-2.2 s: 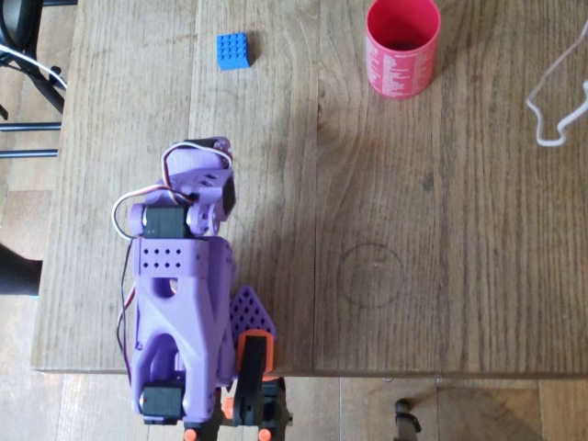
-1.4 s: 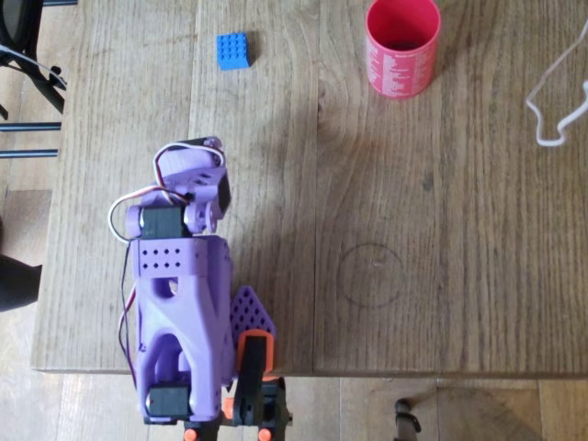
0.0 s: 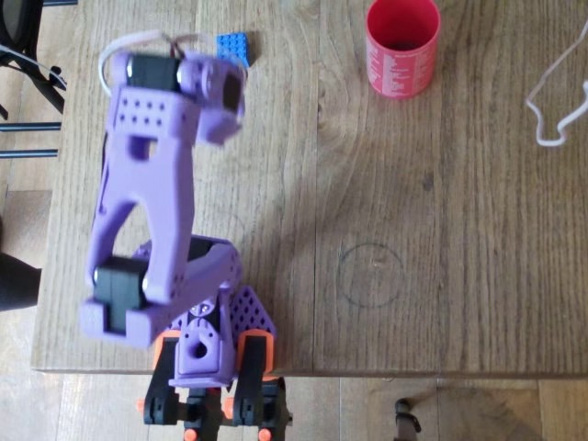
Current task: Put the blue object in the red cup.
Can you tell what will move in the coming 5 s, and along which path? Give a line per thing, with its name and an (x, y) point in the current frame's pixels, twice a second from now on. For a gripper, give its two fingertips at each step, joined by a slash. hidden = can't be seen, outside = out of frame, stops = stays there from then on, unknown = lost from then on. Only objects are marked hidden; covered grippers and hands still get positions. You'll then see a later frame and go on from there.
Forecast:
blue toy brick: (232, 51) (232, 51) (232, 51) (232, 51) (232, 51) (232, 51) (232, 51) (232, 51) (236, 63) hidden hidden
purple robot gripper: (226, 135)/(228, 124) (196, 91)/(198, 78) (182, 45)/(184, 31) (212, 30)/(215, 17) (227, 52)/(228, 28) (225, 77)/(224, 30) (230, 92)/(228, 39) (243, 93)/(240, 43) (245, 85)/(242, 49) outside outside

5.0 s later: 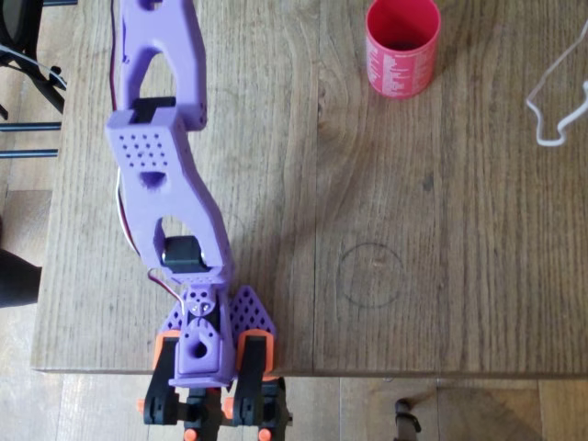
blue toy brick: hidden hidden (407, 2) (406, 17) (403, 42) (400, 51) stops
purple robot gripper: outside outside (404, 22)/(421, 0) (395, 32)/(413, 10) (380, 48)/(401, 28) (381, 48)/(401, 28) (393, 30)/(402, 14) (340, 18)/(340, 6) (237, 18)/(236, 8) (164, 42)/(163, 33) (205, 146)/(205, 137)

